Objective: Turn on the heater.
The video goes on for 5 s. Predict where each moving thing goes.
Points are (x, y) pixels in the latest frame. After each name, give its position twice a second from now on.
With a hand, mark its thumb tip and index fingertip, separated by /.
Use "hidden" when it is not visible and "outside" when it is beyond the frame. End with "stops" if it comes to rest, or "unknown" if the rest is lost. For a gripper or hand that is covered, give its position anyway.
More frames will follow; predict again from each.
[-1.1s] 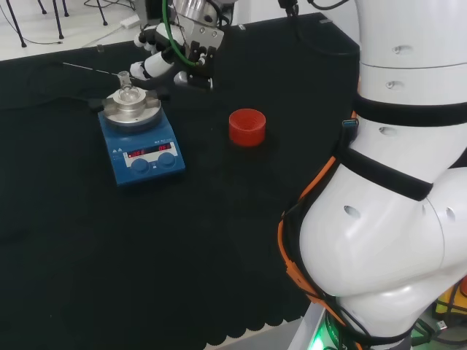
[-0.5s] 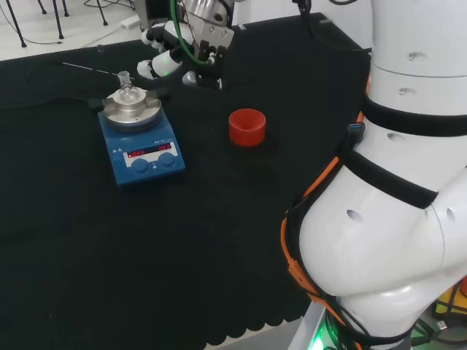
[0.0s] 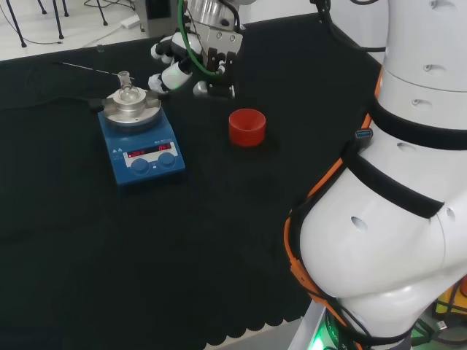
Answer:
five-fingered robot hand: (153, 85)/(155, 53) (162, 104)/(158, 71) (162, 118)/(153, 90) (171, 126)/(152, 104) (175, 133)/(148, 117) (170, 141)/(140, 132) (170, 148)/(140, 142) (170, 156)/(140, 151) (167, 161)/(137, 157) (166, 164)/(136, 159) (167, 166)/(137, 161)

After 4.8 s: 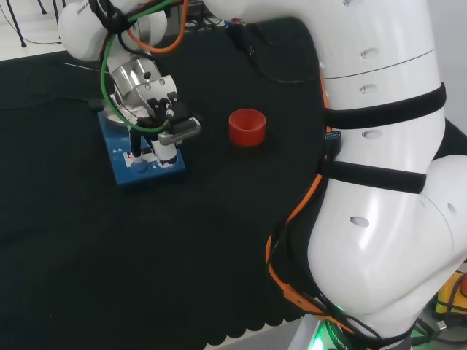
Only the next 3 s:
five-fingered robot hand: (166, 165)/(137, 160) (167, 167)/(138, 163) (166, 168)/(137, 163) (166, 169)/(138, 164) (170, 171)/(140, 167) (173, 172)/(143, 169) (173, 171)/(144, 170)

